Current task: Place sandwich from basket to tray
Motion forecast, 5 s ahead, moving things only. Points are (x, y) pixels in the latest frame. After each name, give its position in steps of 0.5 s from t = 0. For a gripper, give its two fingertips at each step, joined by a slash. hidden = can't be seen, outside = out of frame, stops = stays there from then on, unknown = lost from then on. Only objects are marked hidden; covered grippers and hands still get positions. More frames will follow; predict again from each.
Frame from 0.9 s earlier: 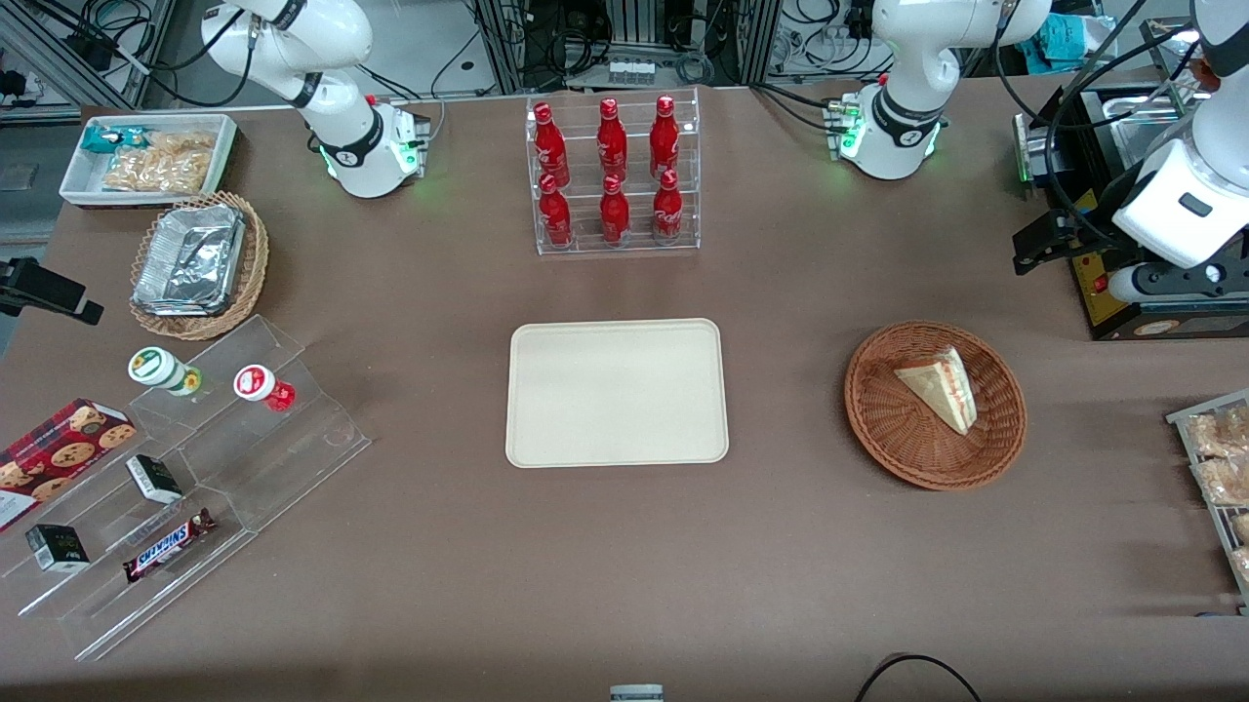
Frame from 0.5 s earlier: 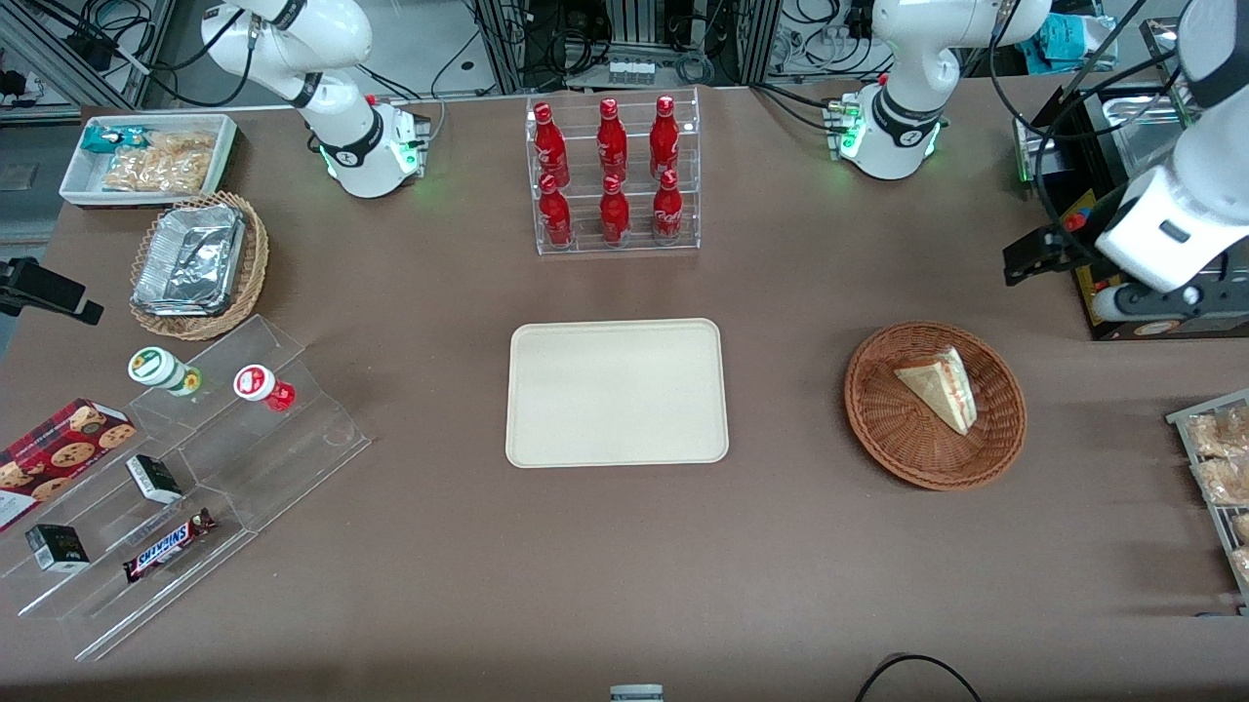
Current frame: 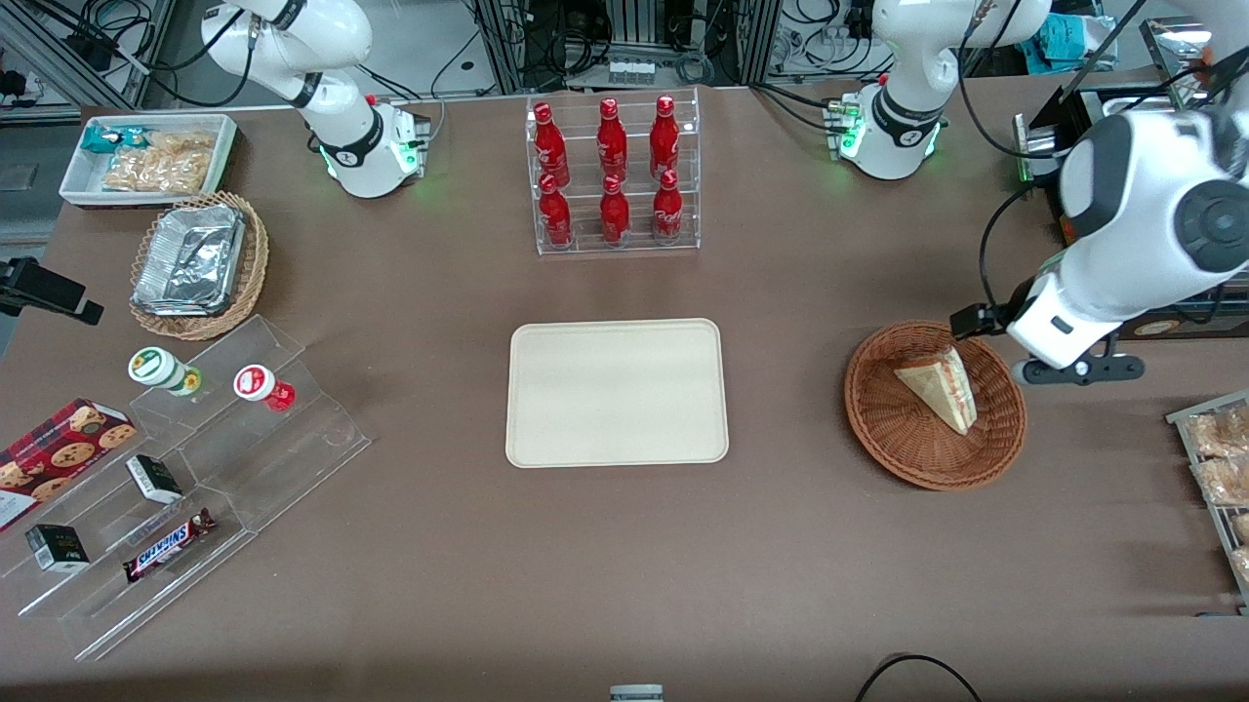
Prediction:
wrapped triangular sandwich: (941, 386) (941, 386) (941, 386) (941, 386) (936, 386) (849, 396) (725, 401) (638, 388) (622, 391) stops
gripper: (961, 335)/(1026, 331) (948, 353)/(1003, 341) (943, 382)/(977, 346) (927, 389)/(952, 355) (933, 378)/(943, 366) (851, 365)/(860, 362) (723, 379)/(732, 377) (632, 366)/(640, 364) (615, 367)/(623, 366) (614, 376)/(626, 373) (595, 373)/(644, 363)

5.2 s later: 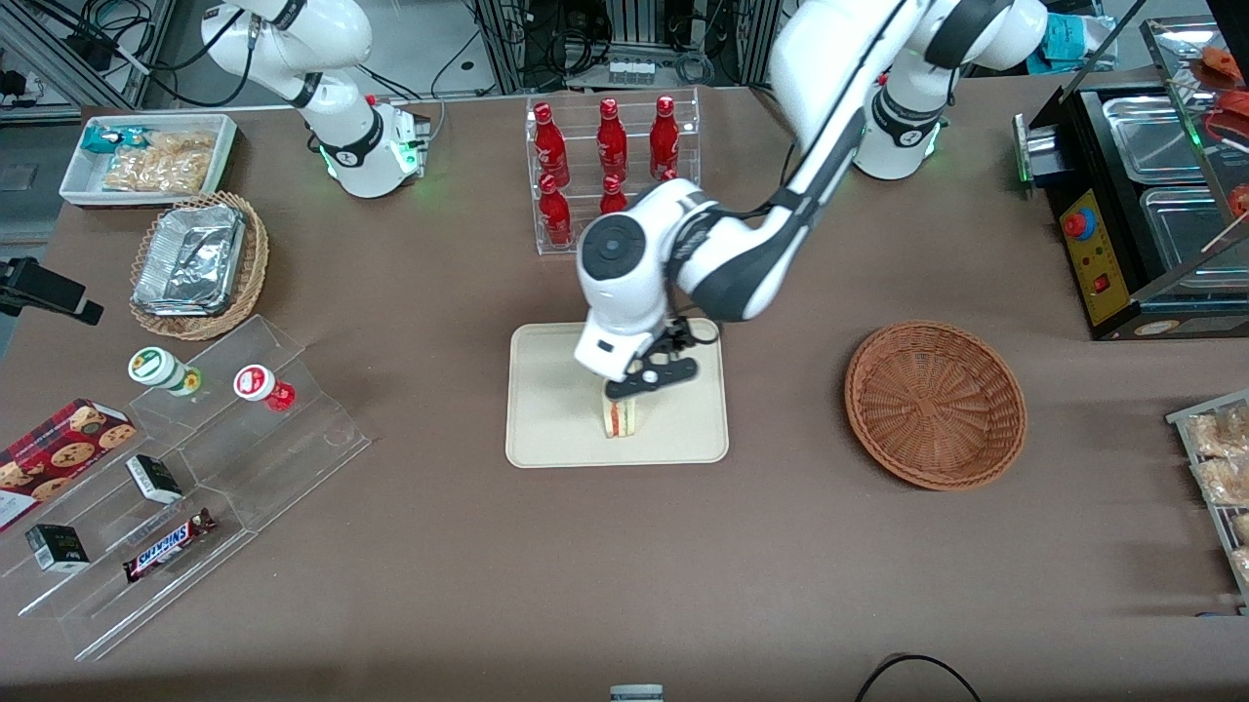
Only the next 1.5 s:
gripper: (621, 373)/(676, 356) (727, 382)/(784, 364) (831, 340)/(894, 328) (917, 301)/(986, 295)

